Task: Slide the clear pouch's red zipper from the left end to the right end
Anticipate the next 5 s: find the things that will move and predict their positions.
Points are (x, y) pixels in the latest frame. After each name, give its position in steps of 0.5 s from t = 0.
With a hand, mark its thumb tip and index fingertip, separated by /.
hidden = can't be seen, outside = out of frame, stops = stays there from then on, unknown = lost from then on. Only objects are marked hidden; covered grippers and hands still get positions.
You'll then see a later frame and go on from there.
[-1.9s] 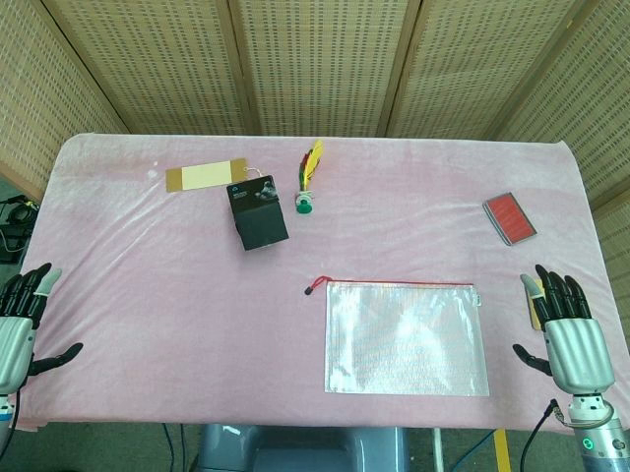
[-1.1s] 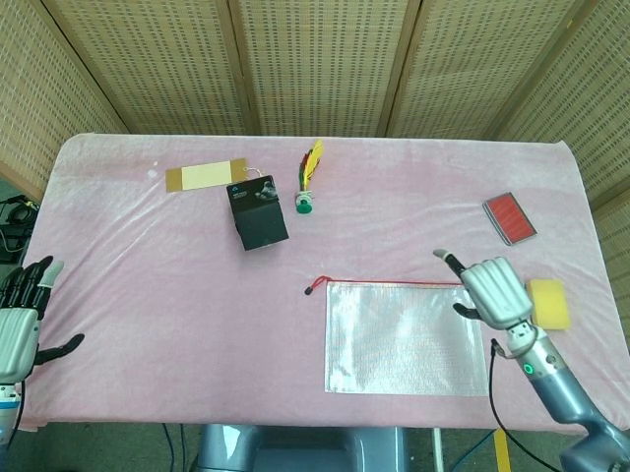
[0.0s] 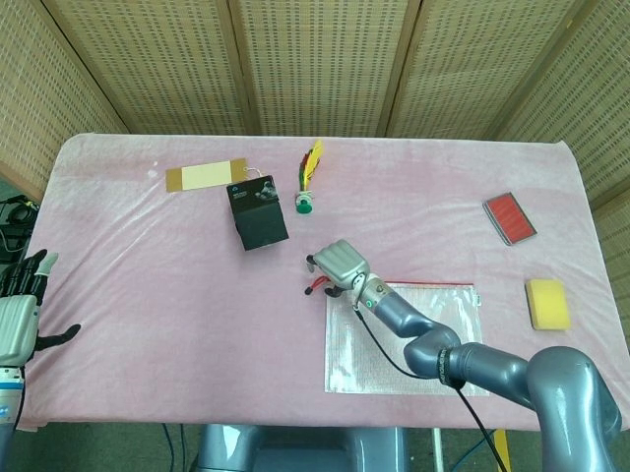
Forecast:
clear pouch with red zipper: (405, 337) (405, 337) (405, 337) (405, 337) (405, 337) (399, 338) (375, 329) (349, 317) (341, 314) stops
left robot hand: (79, 326)/(56, 254) (78, 324)/(55, 252) (78, 324)/(55, 252) (78, 324)/(56, 252) (79, 324)/(57, 252) (81, 324)/(59, 252) (82, 323)/(60, 252) (95, 317)/(74, 245) (143, 305)/(134, 245) (204, 311)/(204, 263) (237, 315)/(240, 273)
right robot hand: (326, 291)/(312, 270) (320, 290)/(309, 276) (315, 289)/(308, 280) (312, 288)/(308, 282) (310, 287)/(308, 282) (302, 283)/(300, 279) (280, 268)/(277, 264) (259, 256)/(255, 252) (251, 255)/(247, 251) (247, 259)/(245, 254) (245, 259)/(243, 254)

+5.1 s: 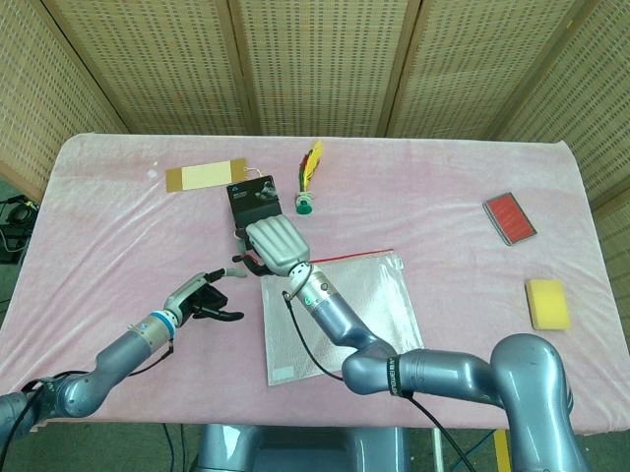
clear pouch with red zipper: (337, 314) (336, 314) (334, 313) (333, 312) (320, 310) (300, 303) (285, 318) (279, 316) (276, 309) (270, 297) (273, 288)
left robot hand: (242, 316)/(246, 274) (261, 310)/(261, 271) (272, 306)/(267, 273) (268, 290)/(266, 274) (257, 280)/(257, 265) (242, 269)/(241, 256) (238, 266)/(240, 255) (236, 260)/(238, 249) (230, 256)/(232, 245) (225, 250)/(226, 239) (216, 249)/(216, 237)
right robot hand: (245, 259)/(242, 254) (244, 260)/(241, 255) (243, 262)/(240, 257) (243, 264)/(240, 259) (246, 258)/(243, 253) (269, 245)/(266, 240) (287, 241)/(284, 235) (297, 240)/(295, 234) (307, 240)/(305, 234) (330, 237)/(328, 232) (374, 225)/(372, 220)

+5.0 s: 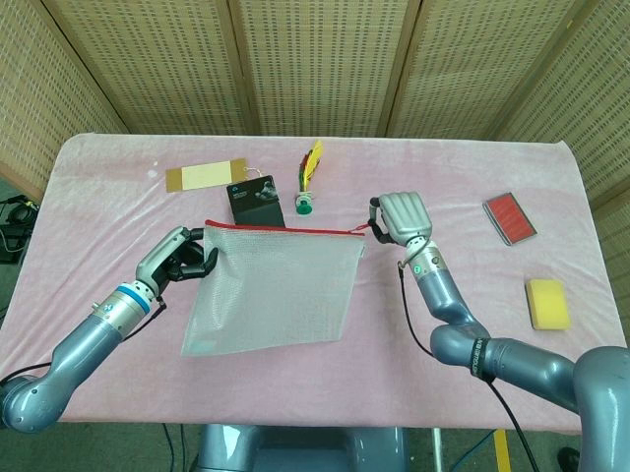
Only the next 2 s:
clear pouch with red zipper: (273, 288) (271, 290) (267, 292) (266, 302) (268, 308)
left robot hand: (216, 249)/(216, 237) (216, 250)/(216, 238) (215, 260)/(215, 225) (172, 261)/(158, 196) (94, 288)/(65, 217)
right robot hand: (374, 225)/(372, 220) (392, 234)/(389, 212) (403, 236)/(396, 185) (424, 241)/(417, 173) (470, 273)/(467, 204)

